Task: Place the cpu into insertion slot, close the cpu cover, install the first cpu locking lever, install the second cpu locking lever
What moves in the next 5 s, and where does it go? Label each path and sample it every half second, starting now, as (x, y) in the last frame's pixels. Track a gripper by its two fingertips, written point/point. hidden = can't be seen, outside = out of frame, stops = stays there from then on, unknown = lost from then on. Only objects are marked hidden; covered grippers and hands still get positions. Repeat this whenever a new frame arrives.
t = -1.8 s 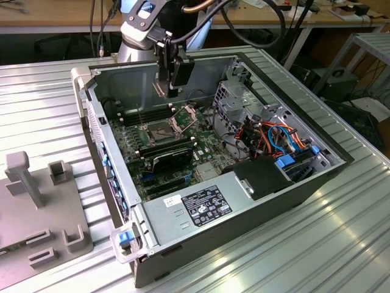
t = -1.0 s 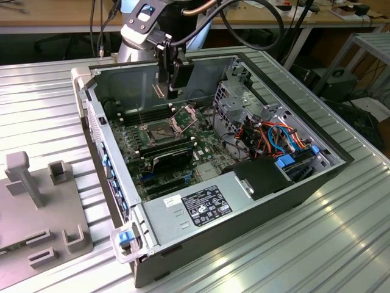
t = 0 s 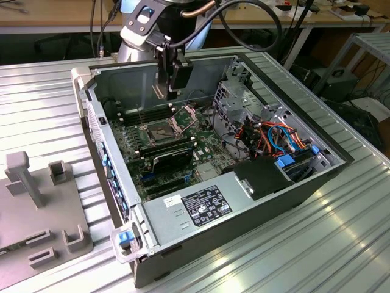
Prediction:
square silver CPU: (167, 90) (167, 92) (166, 95) (165, 98) (165, 101) (165, 103) (165, 104) (165, 104) (164, 105) (164, 107) (164, 110)
gripper: (171, 99)/(164, 85) (171, 101)/(163, 87) (170, 104)/(163, 90) (169, 107)/(162, 94) (169, 110)/(162, 96) (169, 112)/(162, 98) (169, 112)/(162, 98) (169, 112)/(162, 99) (168, 113)/(161, 99) (168, 116)/(161, 102) (168, 119)/(161, 105)

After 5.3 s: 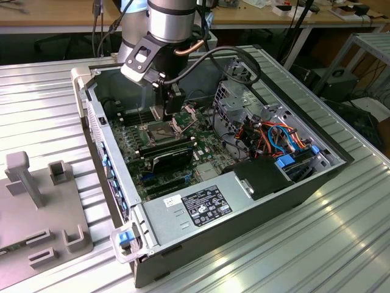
square silver CPU: (163, 111) (163, 111) (163, 112) (163, 112) (163, 114) (163, 115) (162, 116) (162, 117) stops
gripper: (167, 119)/(161, 106) (167, 120)/(160, 106) (167, 120)/(160, 107) (167, 120)/(160, 107) (167, 122)/(160, 109) (167, 123)/(160, 110) (167, 124)/(160, 111) (166, 125)/(160, 112) stops

